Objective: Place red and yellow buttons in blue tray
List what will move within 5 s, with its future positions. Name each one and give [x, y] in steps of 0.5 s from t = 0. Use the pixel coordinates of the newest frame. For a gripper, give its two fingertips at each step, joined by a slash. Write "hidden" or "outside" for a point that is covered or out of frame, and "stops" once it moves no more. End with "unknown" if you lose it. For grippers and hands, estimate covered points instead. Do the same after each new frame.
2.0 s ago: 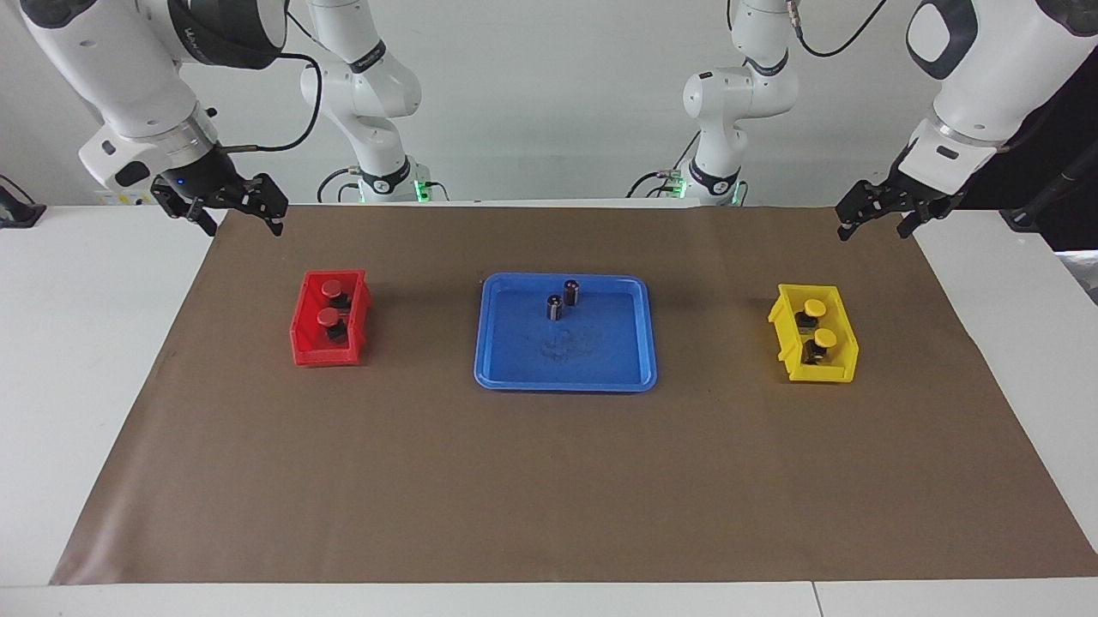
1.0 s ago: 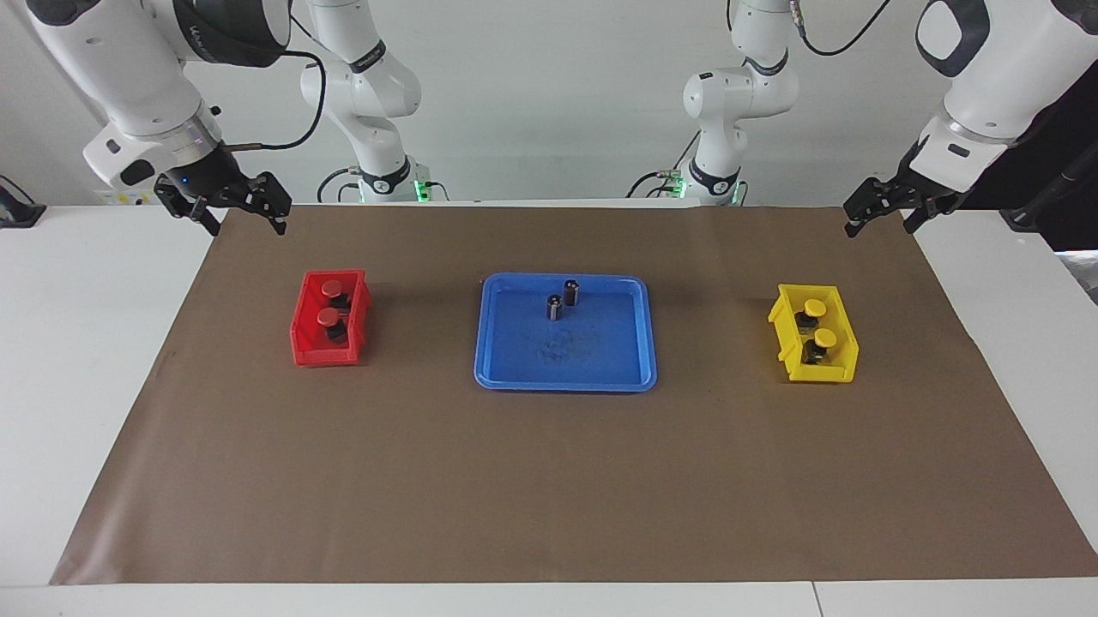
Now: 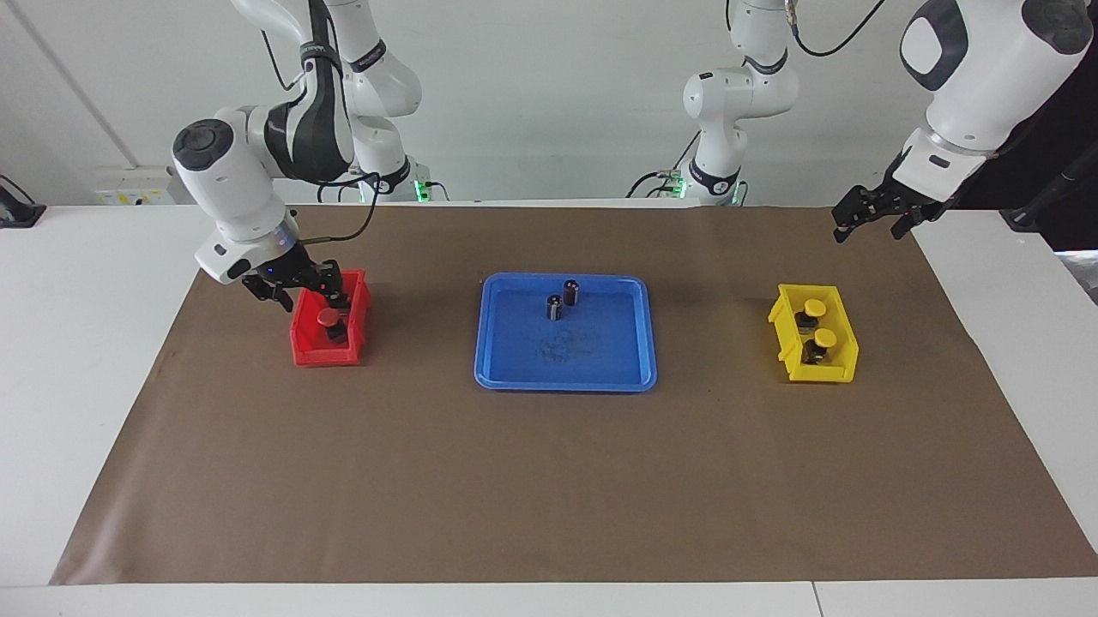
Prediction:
red push button: [333, 326] [333, 326] [333, 326] [333, 326] [333, 326] [333, 326] [332, 318] [378, 314] [527, 325] [546, 338] [544, 343]
yellow push button: [810, 317] [810, 317] [810, 317] [810, 317] [810, 317] [810, 317] [810, 317] [810, 317] [814, 312] [805, 283] [742, 277]
robot's left gripper: [842, 239]/[895, 235] [839, 254]/[892, 255] [827, 276]/[872, 276] [820, 289]/[856, 289] [809, 307]/[844, 306] [800, 308]/[834, 307] [802, 312]/[831, 310] [801, 312]/[828, 311] [808, 312]/[827, 311] [836, 258]/[857, 256] [737, 272]/[759, 268]
robot's right gripper: [291, 308]/[332, 305] [297, 322]/[334, 319] [305, 327]/[338, 326] [311, 325]/[342, 324] [313, 325]/[343, 323] [319, 323]/[340, 322] [311, 315]/[333, 313] [365, 308]/[390, 307] [520, 322]/[542, 321] [533, 338]/[554, 338] [522, 340]/[560, 340]

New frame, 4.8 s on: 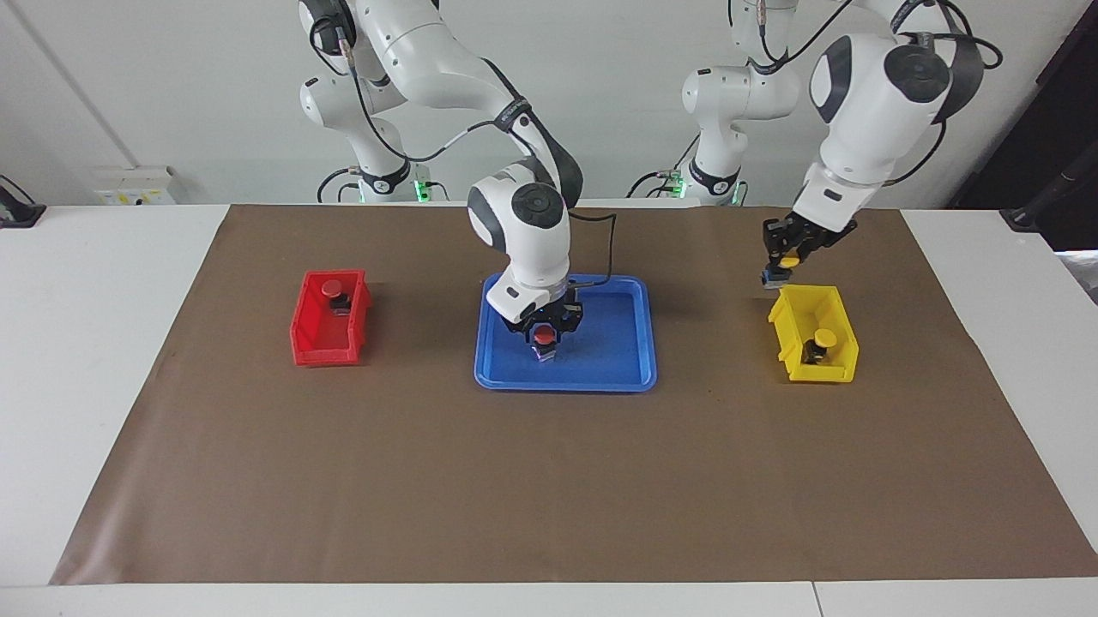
red push button: [336, 298] [336, 298] [336, 298] [336, 298] [336, 298] [336, 298] [336, 298] [336, 298] [336, 298] [335, 291] [372, 295]
yellow push button: [781, 271] [704, 283] [639, 311] [596, 332] [586, 342] stops
robot's left gripper: [778, 263]/[800, 260] [690, 277]/[712, 274] [603, 300]/[624, 298] [579, 333]/[600, 331] [575, 339]/[595, 337] [574, 342]/[595, 339] [573, 327]/[612, 323] [709, 293]/[760, 291] [811, 308]/[860, 309] [824, 324]/[865, 322] [816, 331]/[847, 330]
robot's right gripper: [528, 340]/[556, 340] [488, 338]/[539, 340] [346, 315]/[399, 317] [305, 299]/[347, 300] [310, 299]/[346, 298] [319, 298]/[350, 296] [318, 295]/[348, 292] [318, 294]/[346, 290] [322, 294]/[346, 290] [321, 291]/[342, 288] [352, 288]/[375, 285]

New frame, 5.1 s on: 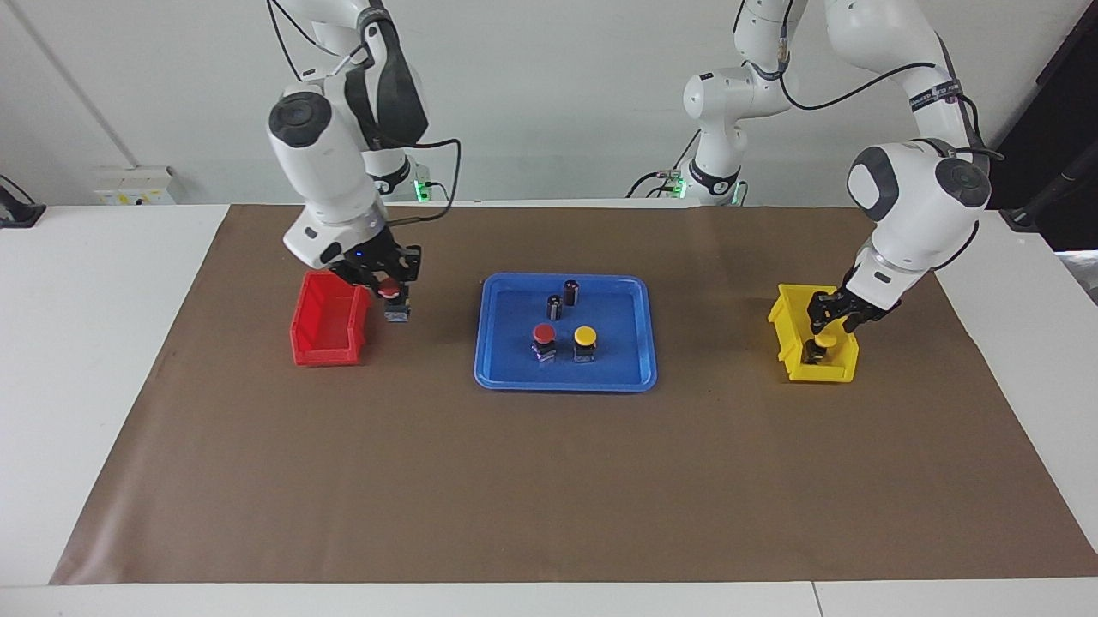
red push button: [393, 302] [458, 320] [500, 338] stops
yellow push button: [818, 346] [820, 347] [822, 348] [823, 348] [823, 309] [697, 310] [634, 333] [628, 346] stops
robot's left gripper: [817, 333]/[847, 331] [817, 341]/[846, 340] [816, 346]/[845, 344] [818, 347]/[838, 346] [823, 305]/[845, 304] [657, 290]/[678, 286] [626, 333]/[646, 330] [621, 349]/[641, 346] [611, 347]/[646, 341] [718, 249]/[772, 248] [826, 234]/[882, 234]
robot's right gripper: [382, 294]/[405, 292] [467, 316]/[489, 314] [489, 333]/[510, 331] [494, 336]/[514, 334] [484, 337]/[525, 333] [390, 314]/[445, 316] [265, 245]/[324, 250] [213, 221]/[273, 227] [229, 225]/[289, 229] stops

